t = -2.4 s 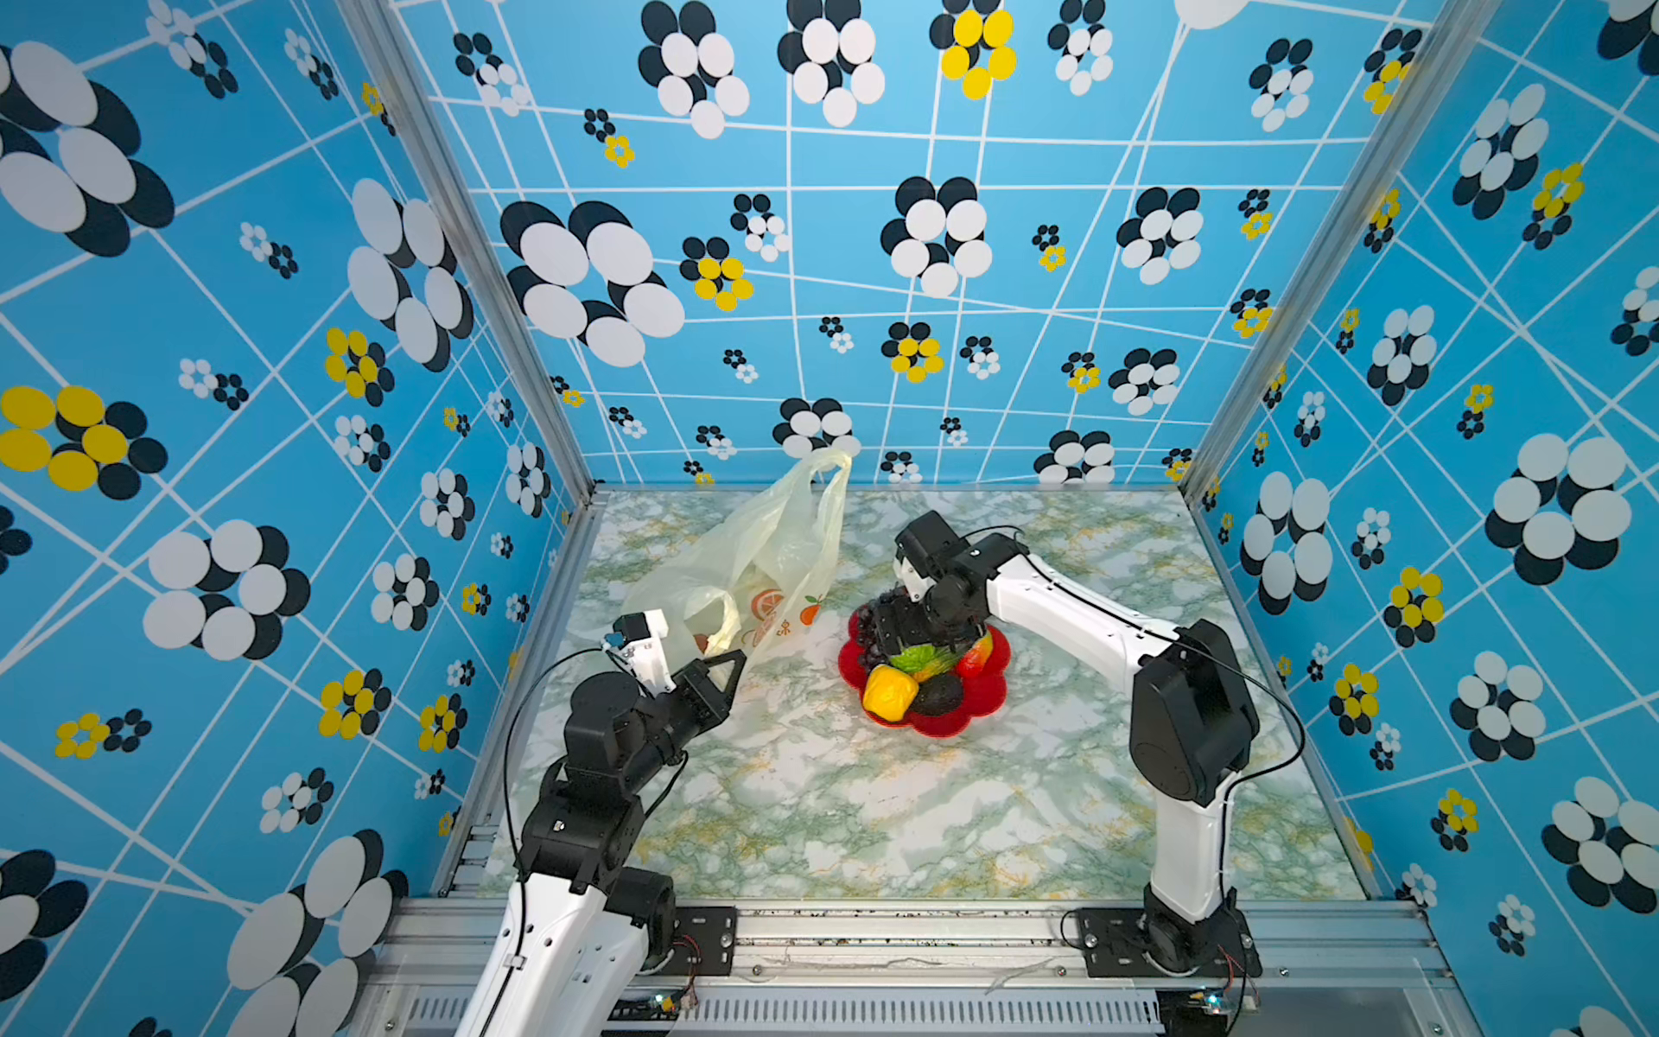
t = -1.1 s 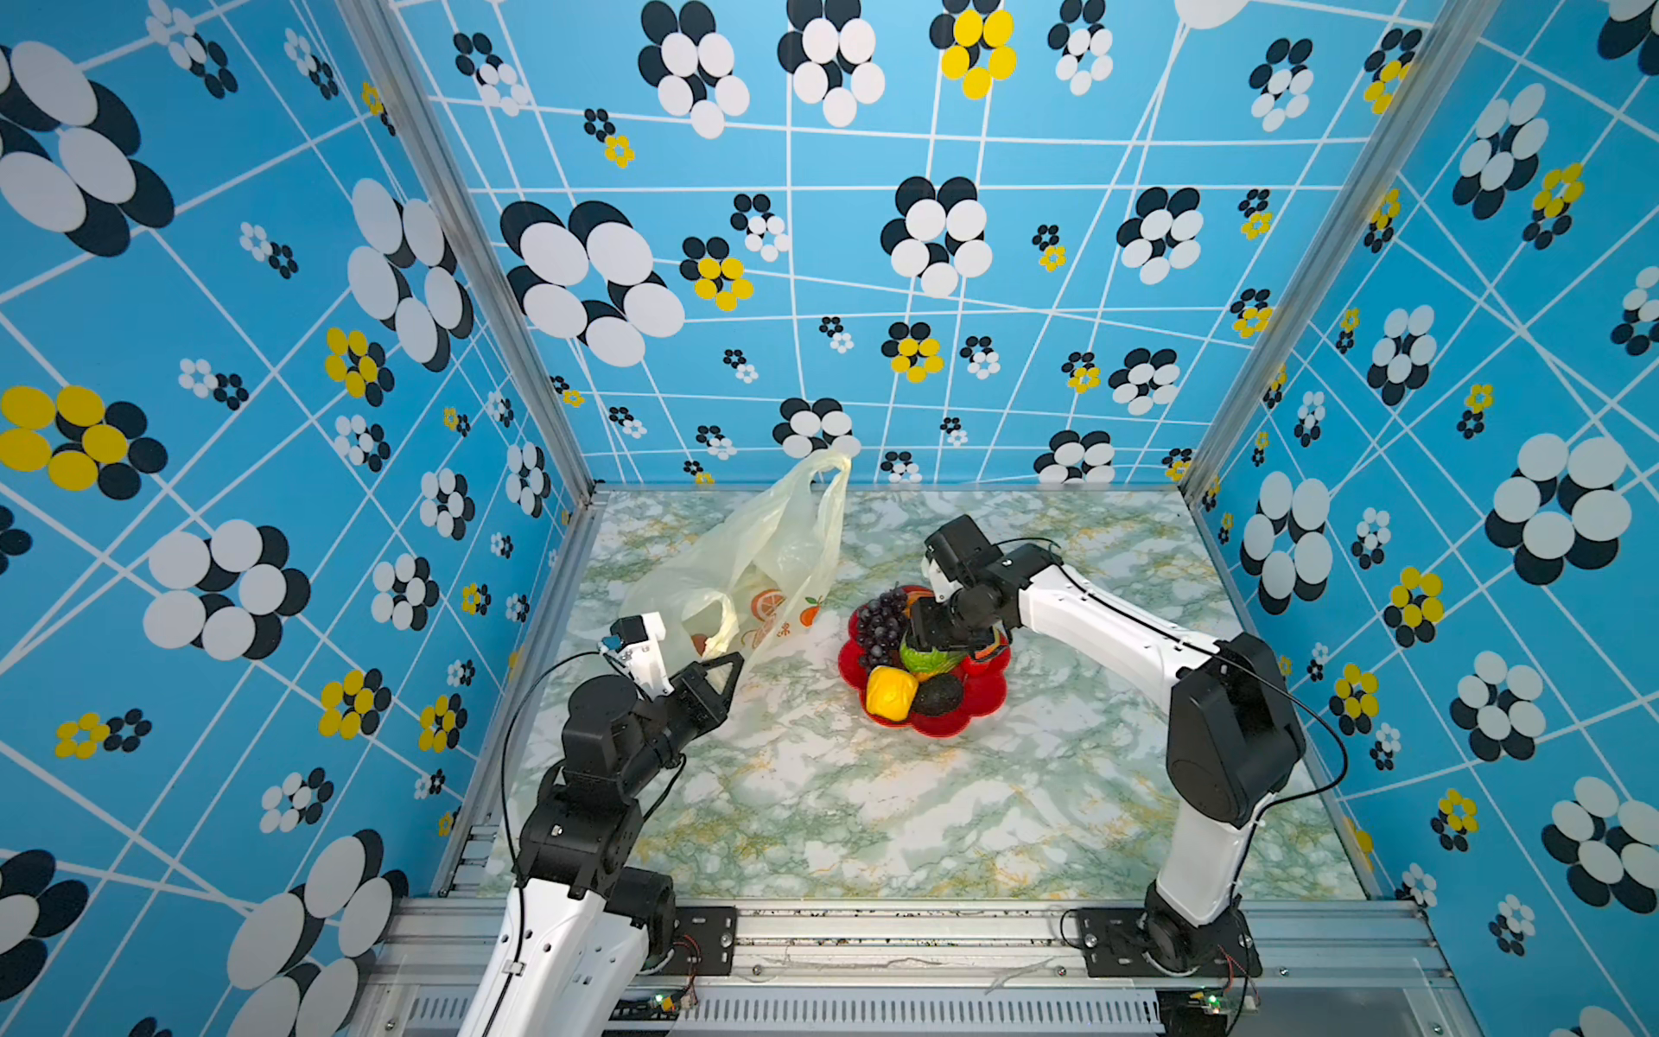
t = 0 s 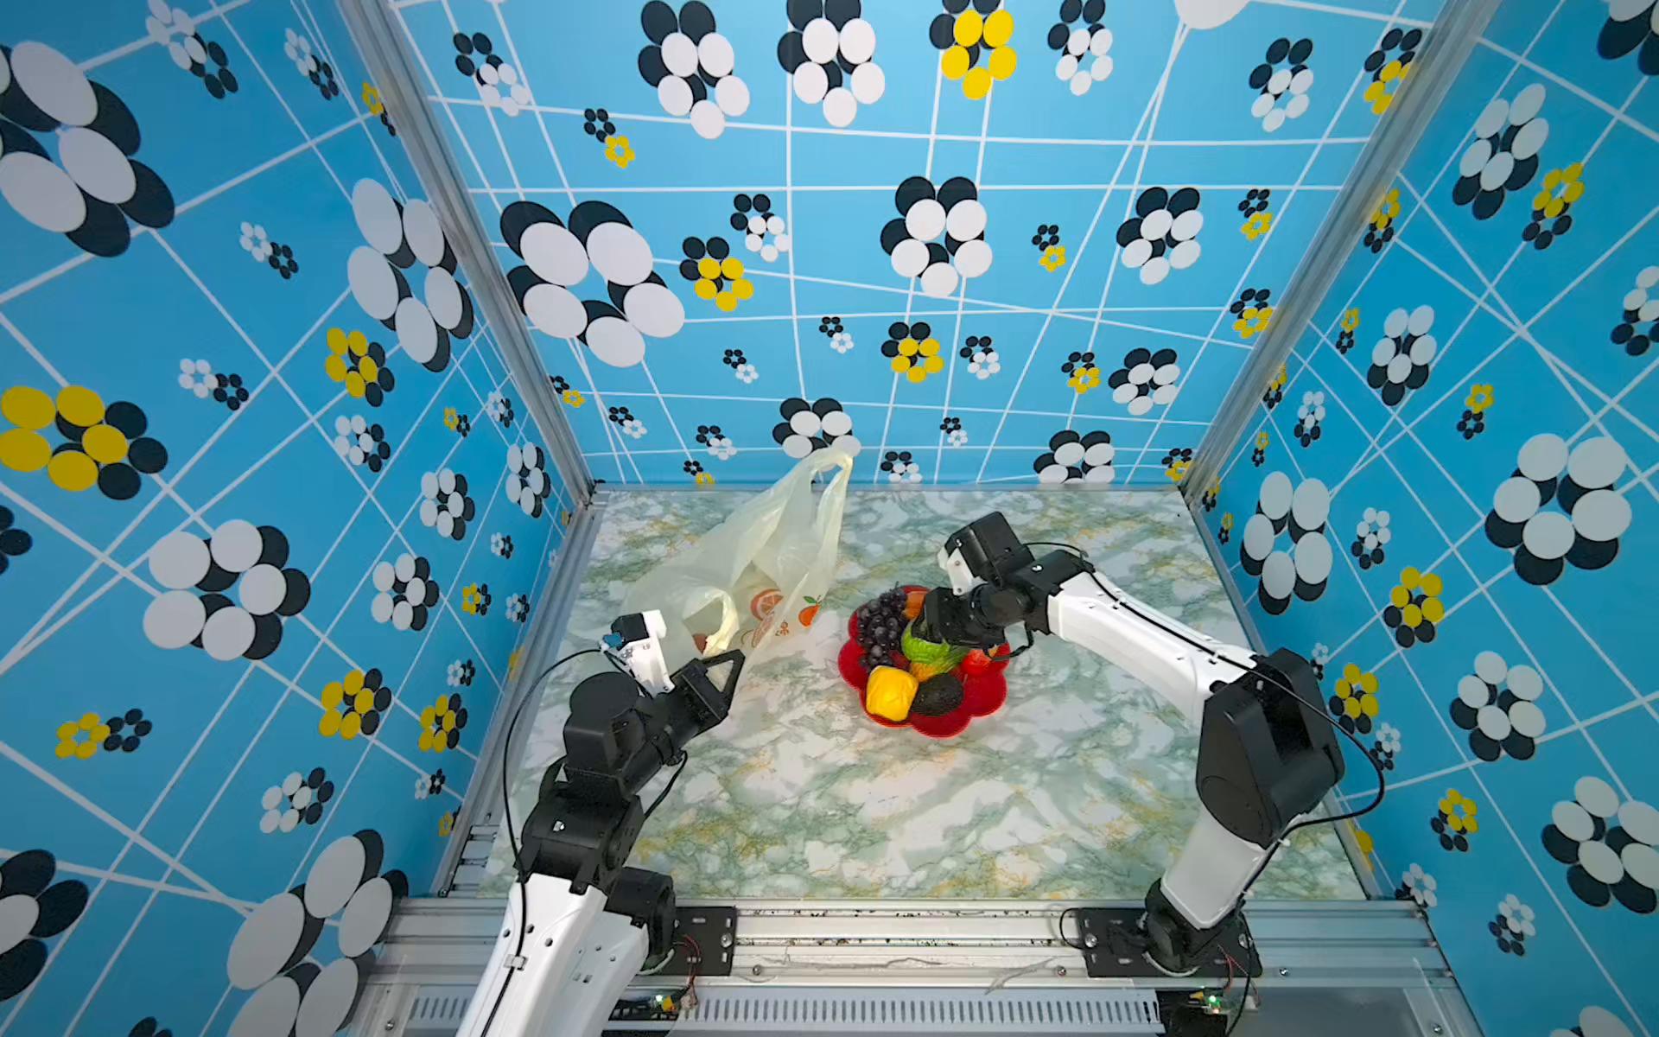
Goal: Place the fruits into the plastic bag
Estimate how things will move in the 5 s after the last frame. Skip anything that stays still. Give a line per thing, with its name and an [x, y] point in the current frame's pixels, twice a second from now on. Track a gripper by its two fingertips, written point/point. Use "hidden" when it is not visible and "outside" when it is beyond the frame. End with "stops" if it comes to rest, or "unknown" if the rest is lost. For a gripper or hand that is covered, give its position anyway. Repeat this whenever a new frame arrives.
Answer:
round green fruit: [923, 638] [923, 614] [824, 547] [791, 593] [760, 625] [739, 601] [738, 614] [736, 627] stops
robot's right gripper: [915, 631]/[944, 634] [918, 605]/[946, 610] [825, 542]/[850, 543] [748, 573]/[775, 570] [738, 589]/[791, 583] [818, 539]/[871, 522] [903, 572]/[962, 567] [903, 625]/[960, 620] [880, 650]/[942, 642] [876, 668]/[939, 668] [868, 684]/[926, 684]

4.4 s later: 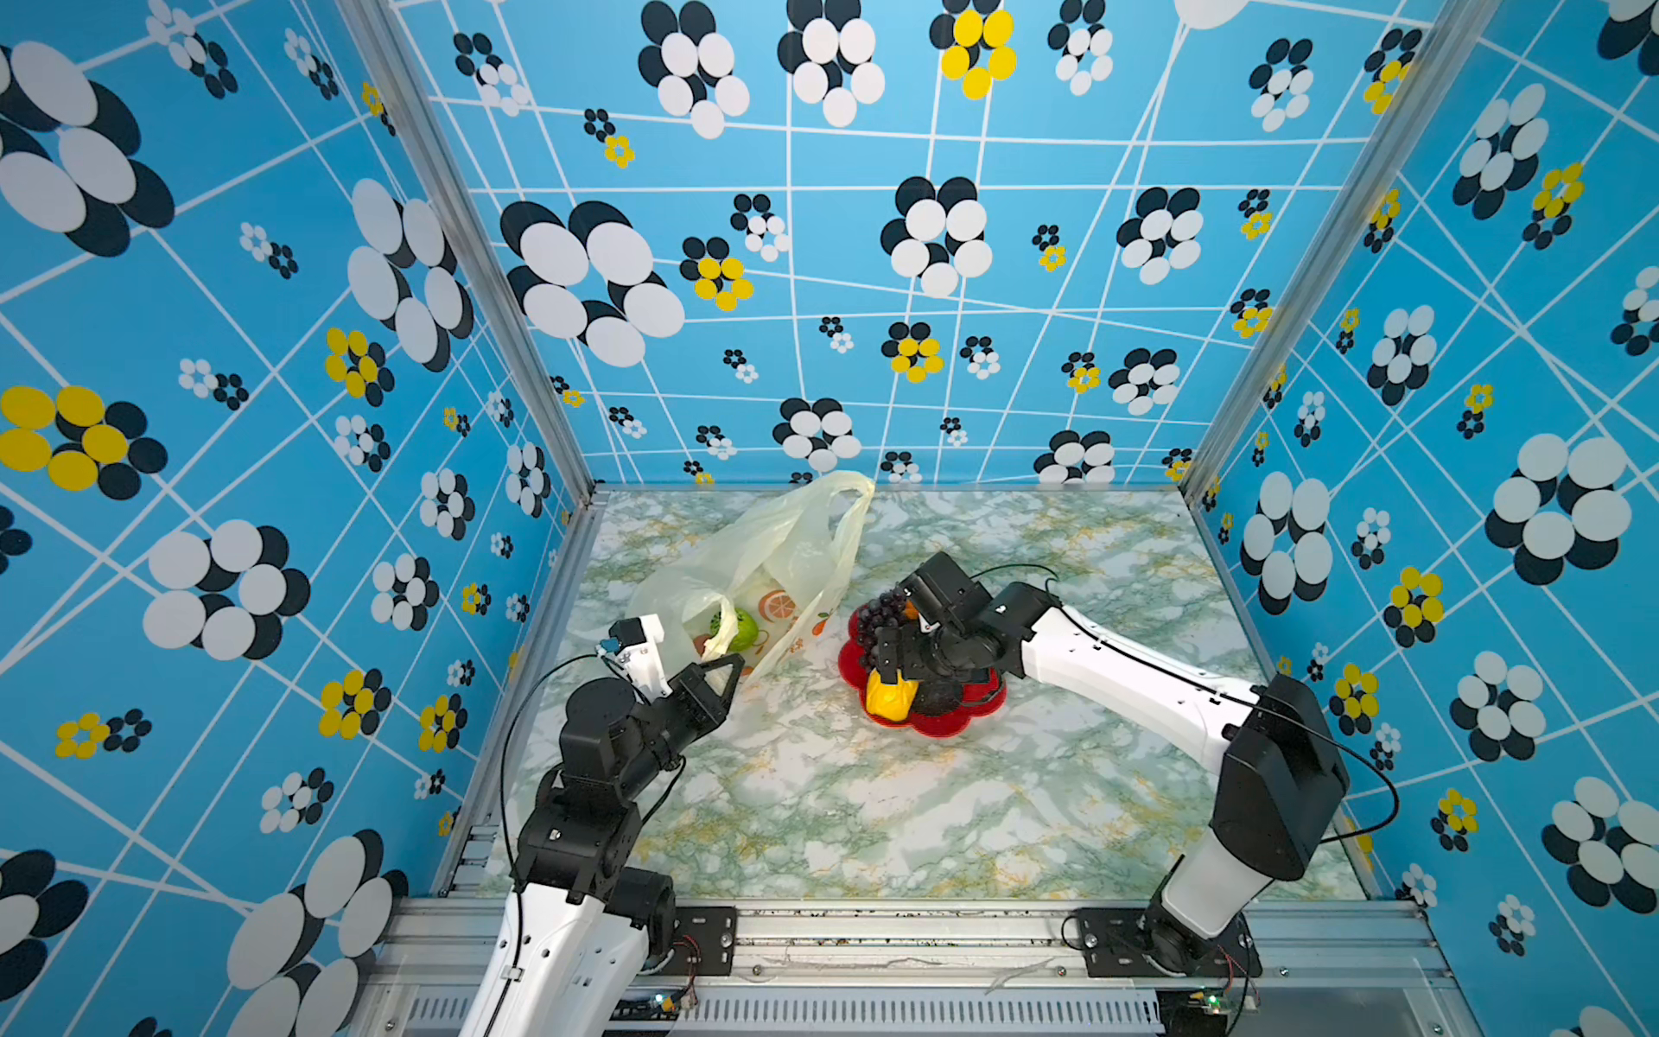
yellow lemon: [889, 692] [889, 692] [889, 692] [889, 692] [897, 682] [894, 643] [835, 583] [761, 571] [740, 593] [718, 614] [705, 628]
robot's right gripper: [879, 666]/[943, 666] [868, 683]/[927, 683] [870, 686]/[923, 686] [874, 685]/[913, 685] [880, 674]/[916, 674] [896, 648]/[931, 650] [821, 544]/[851, 546] [754, 582]/[785, 581] [733, 593]/[777, 592] [790, 582]/[836, 574] [939, 601]/[989, 602]

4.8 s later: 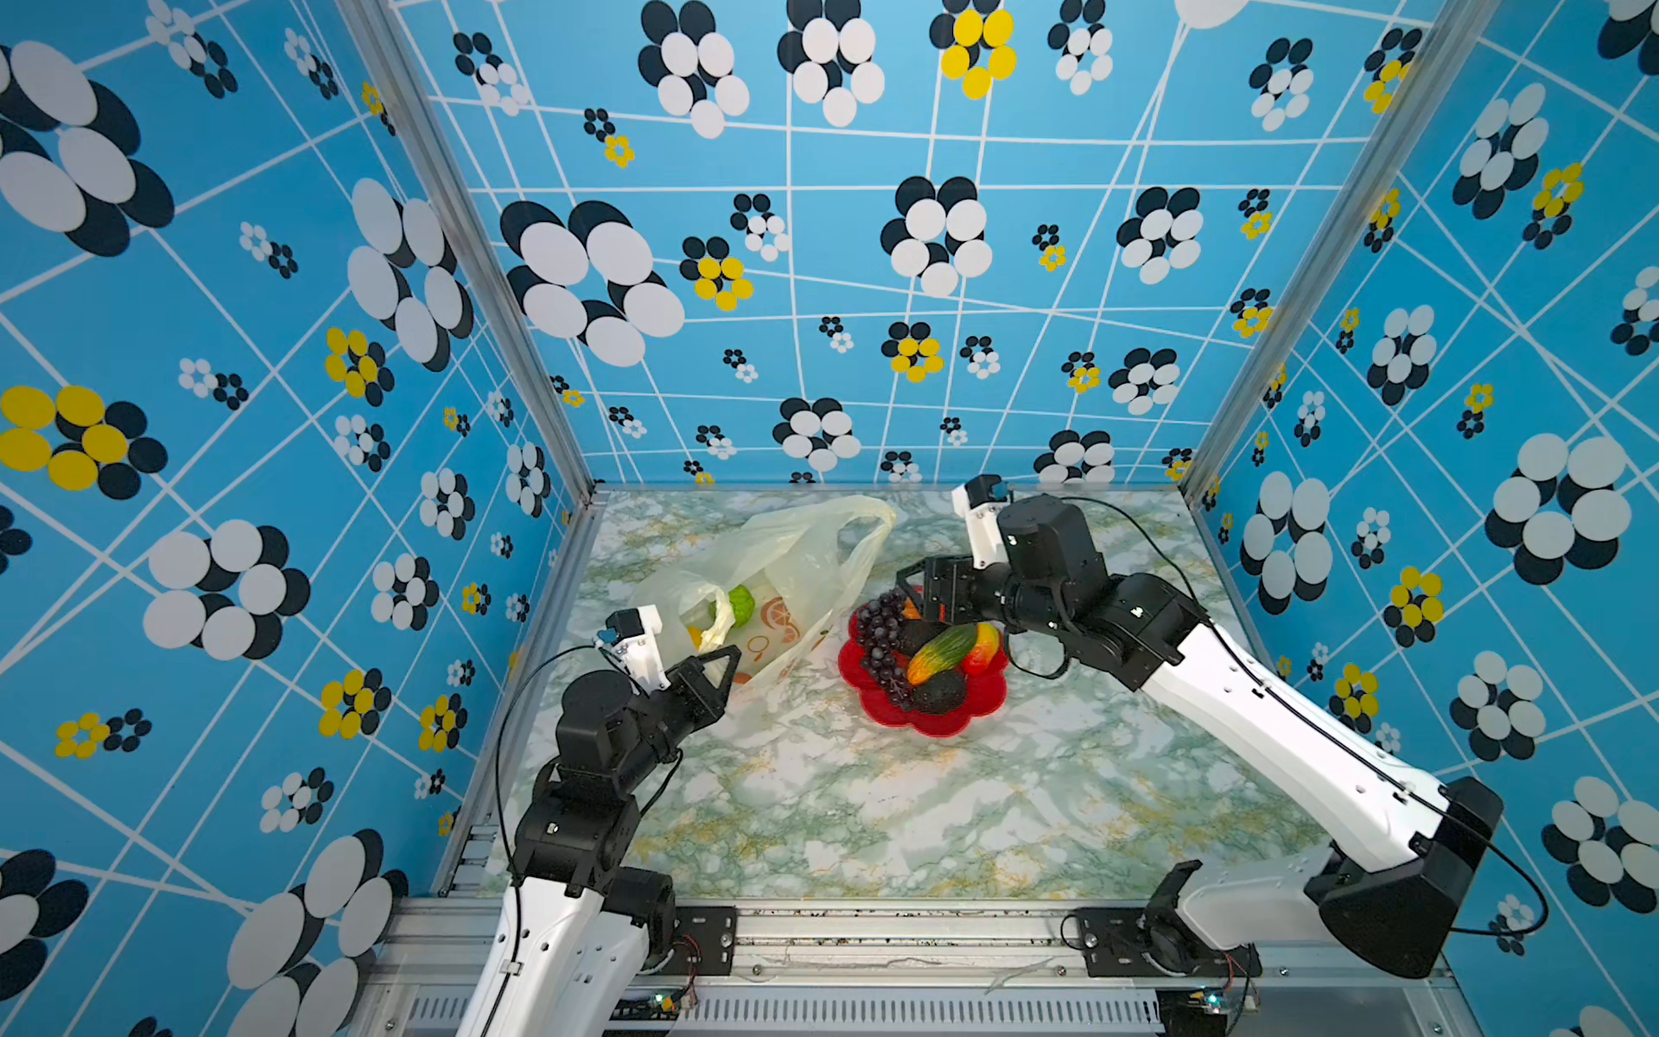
robot's right gripper: [899, 578]/[948, 573] [917, 617]/[968, 618] [902, 614]/[953, 615] [950, 627]/[997, 629] [954, 635]/[999, 636] [946, 632]/[992, 636] [945, 630]/[992, 635] [937, 624]/[981, 628] [915, 633]/[956, 634] [902, 625]/[948, 625] [903, 637]/[943, 638]

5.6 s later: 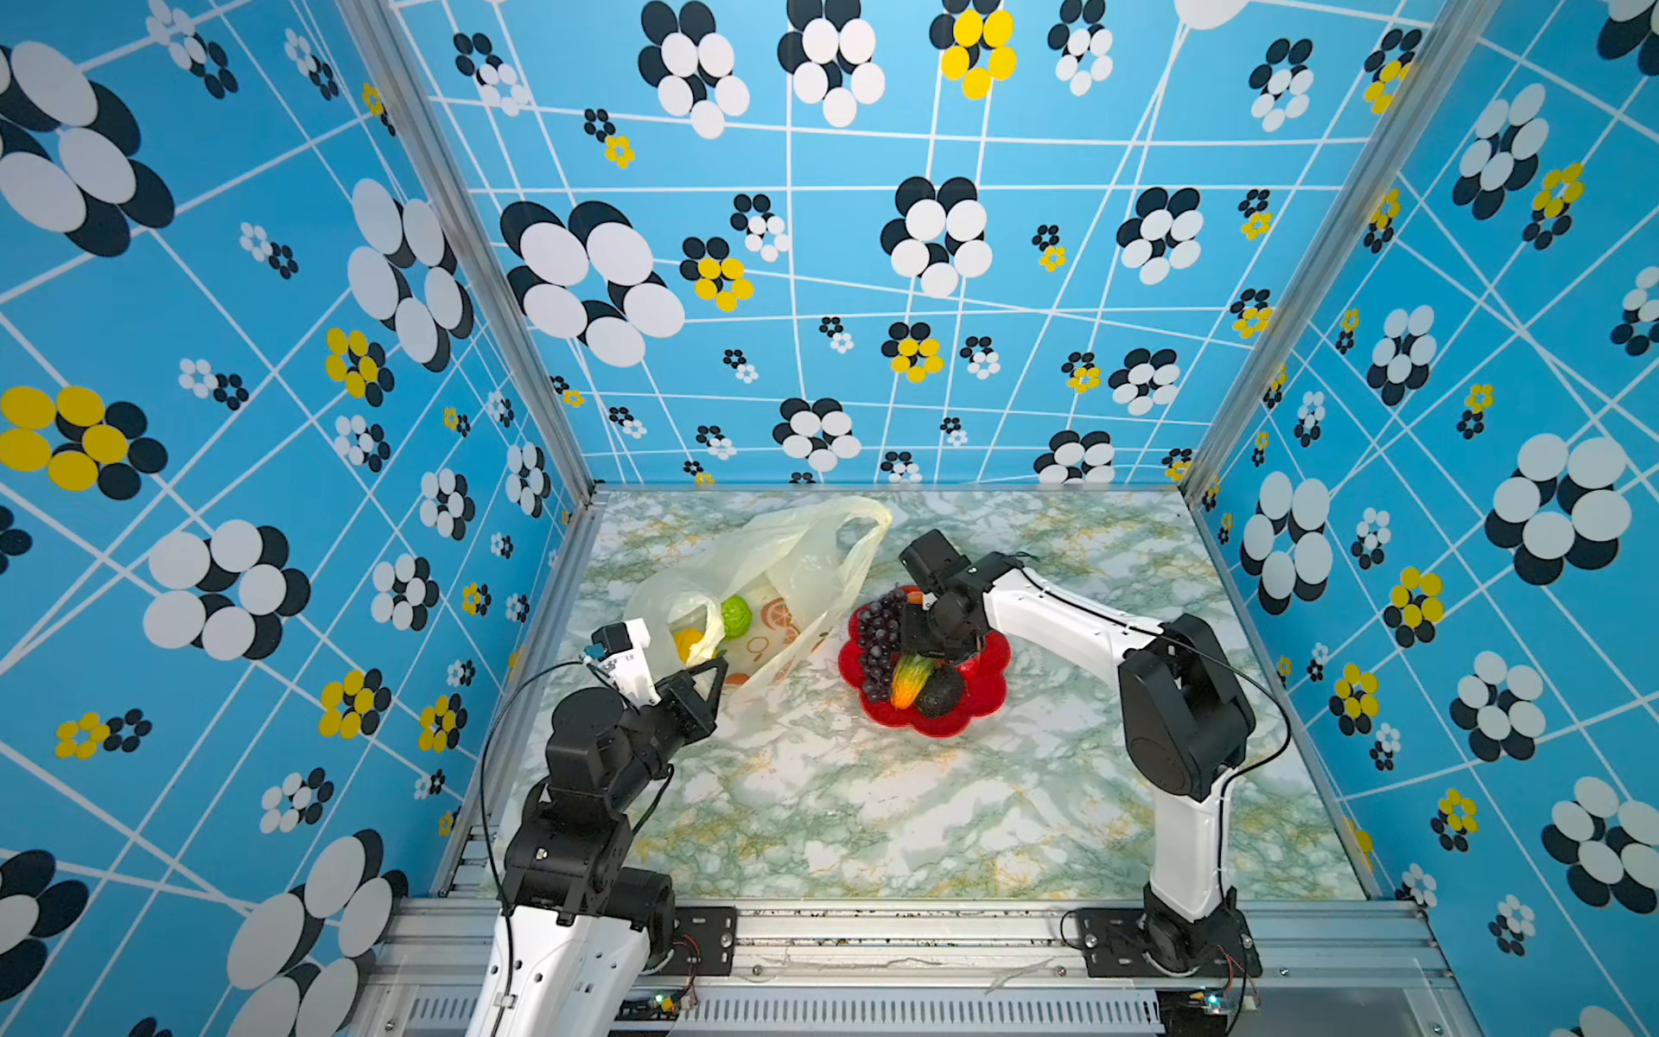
long green-orange mango: [915, 671] [923, 667] [934, 654] [941, 640] [938, 583] [824, 591] [765, 637] [757, 666] stops
robot's right gripper: [905, 648]/[935, 651] [914, 644]/[935, 646] [926, 624]/[946, 627] [933, 613]/[953, 615] [934, 558]/[954, 560] [814, 533]/[832, 530] [749, 583]/[778, 583] [791, 571]/[832, 561] [926, 583]/[978, 574] [918, 654]/[968, 646] [925, 681]/[977, 673]

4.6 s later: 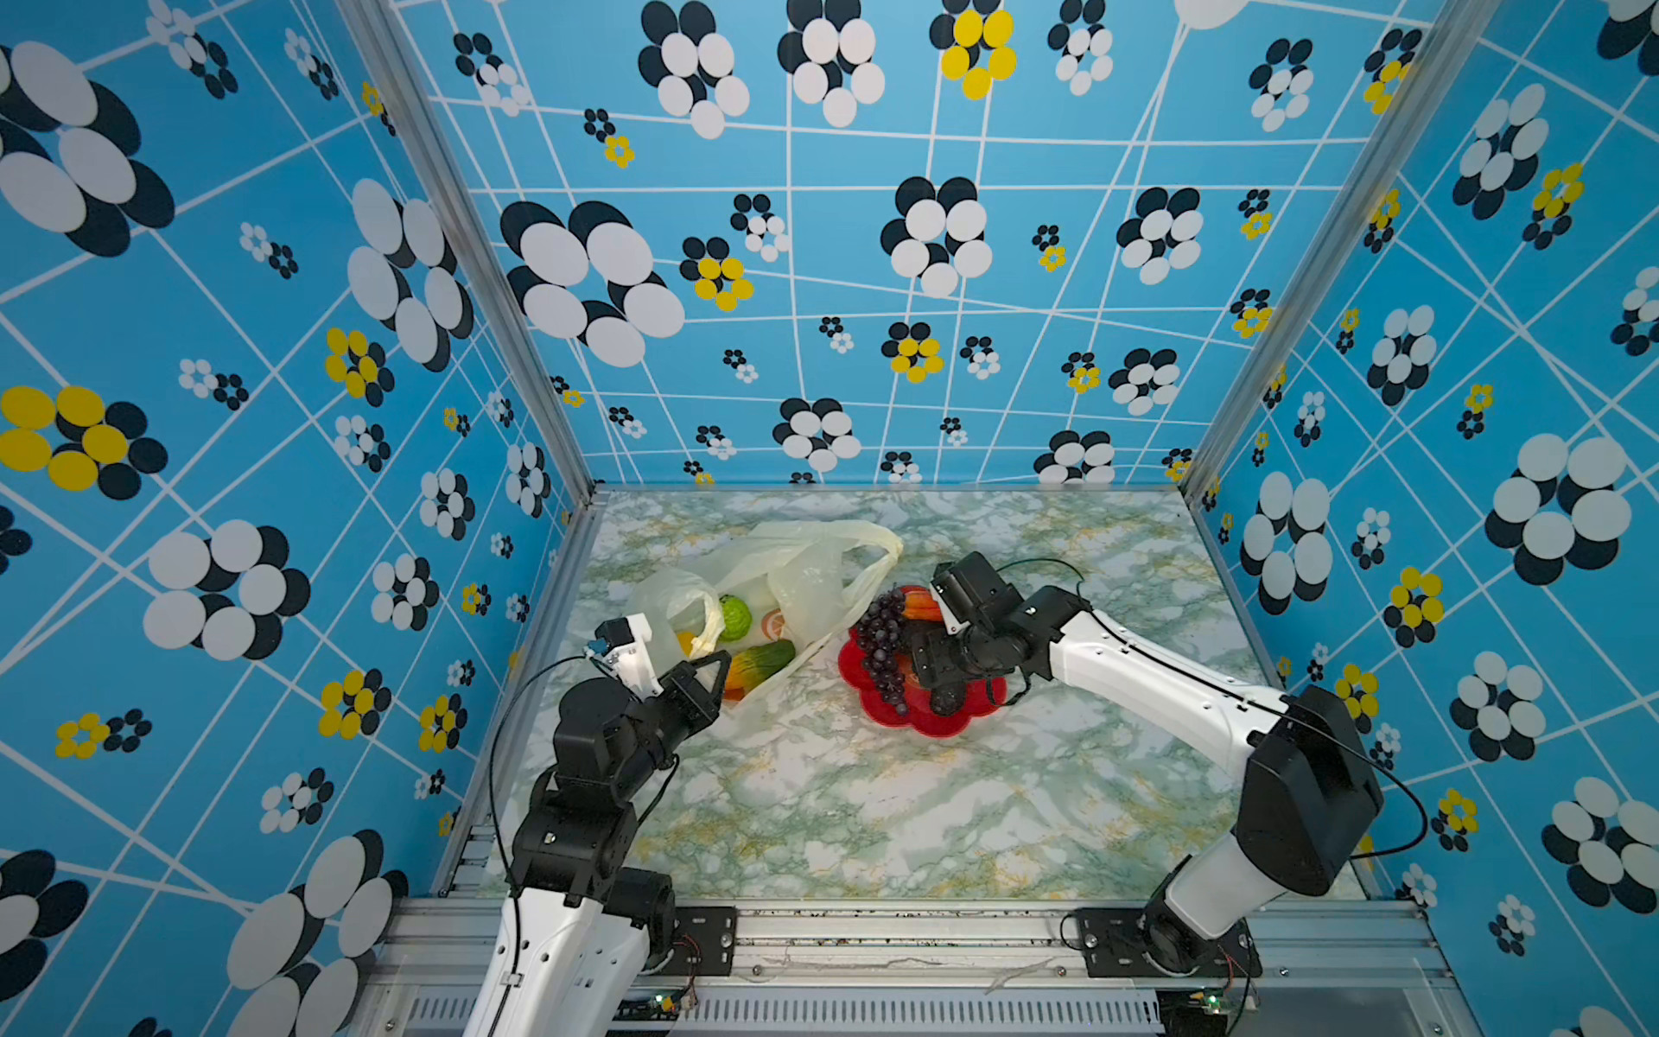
translucent plastic bag: [762, 607] [762, 607] [762, 607] [762, 607] [762, 607] [762, 607] [762, 607] [754, 612] [747, 623] [744, 638] [759, 633]
dark avocado: [949, 690] [944, 690] [937, 692] [936, 690] [932, 675] [928, 656] [912, 614] [798, 568] [765, 614] [765, 690] [767, 700]
robot's right gripper: [915, 666]/[966, 657] [925, 684]/[976, 676] [922, 690]/[963, 683] [927, 684]/[955, 680] [920, 670]/[948, 668] [917, 649]/[945, 648] [904, 602]/[930, 602] [789, 563]/[814, 559] [753, 611]/[777, 608] [731, 607]/[771, 602] [840, 577]/[886, 561]

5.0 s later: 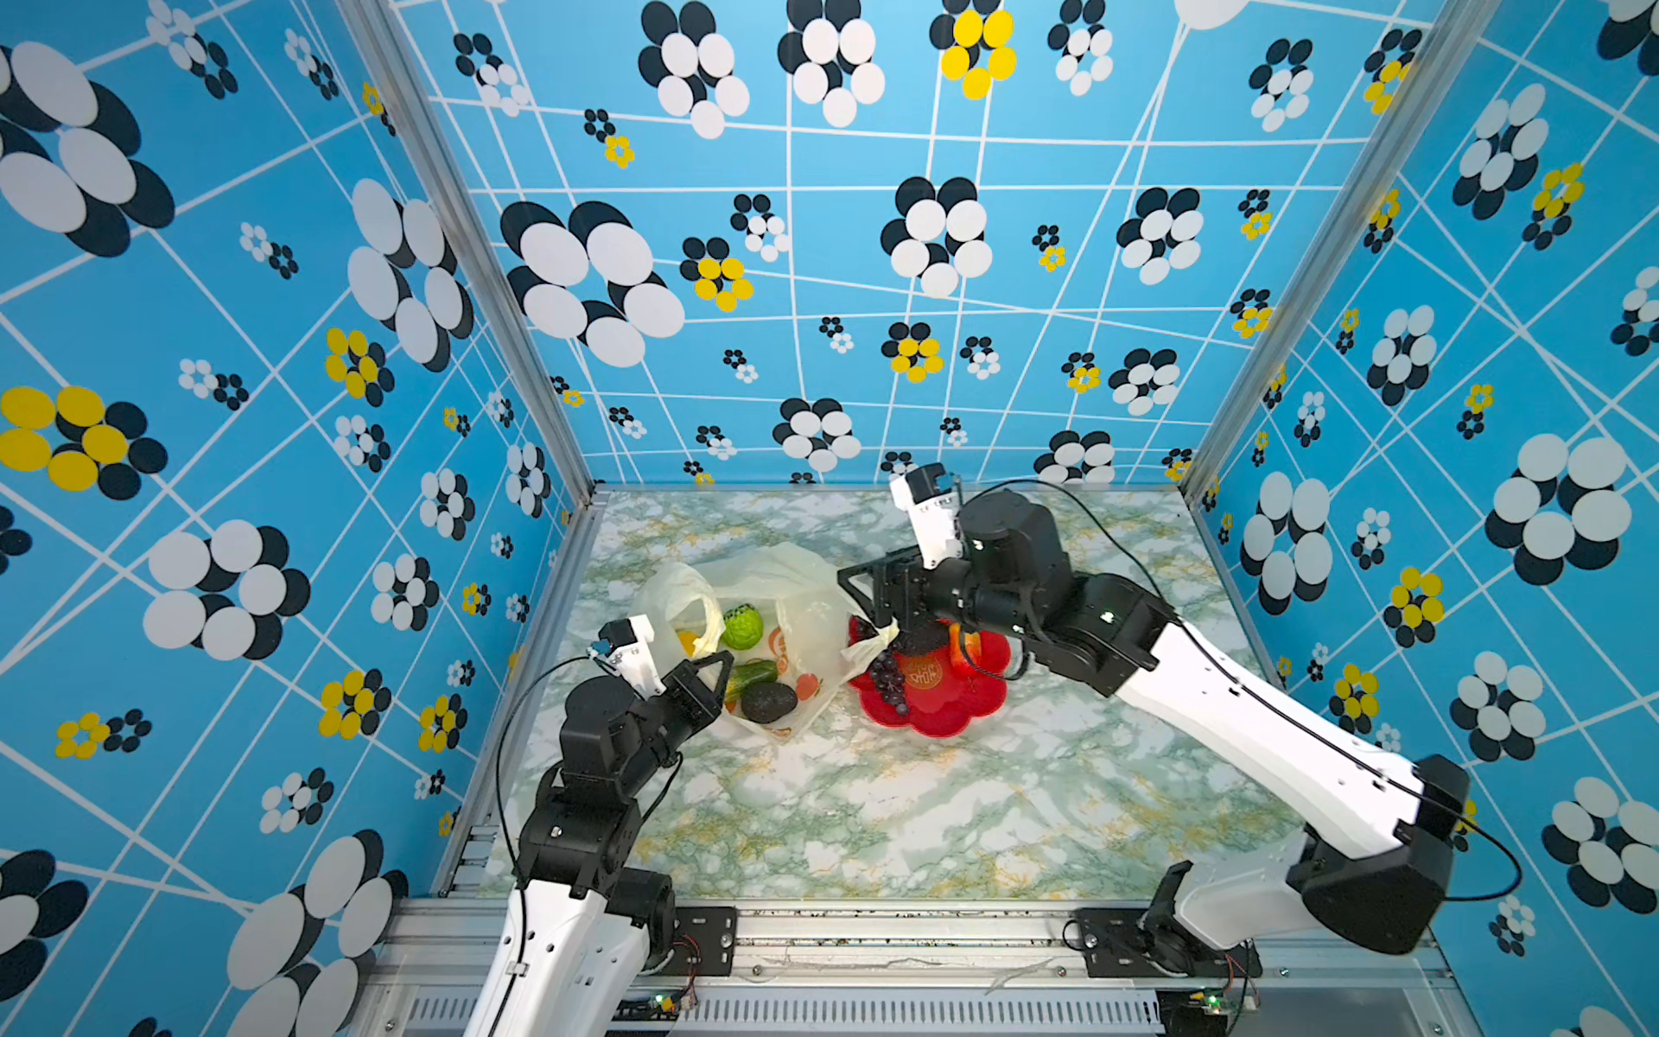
robot's right gripper: [839, 577]/[885, 561] [936, 587]/[991, 584] [927, 627]/[990, 623] [943, 646]/[993, 638] [949, 650]/[995, 642] [951, 655]/[993, 648] [944, 651]/[980, 646] [945, 653]/[982, 648] [947, 656]/[979, 651] [945, 645]/[969, 644] [932, 634]/[954, 636]

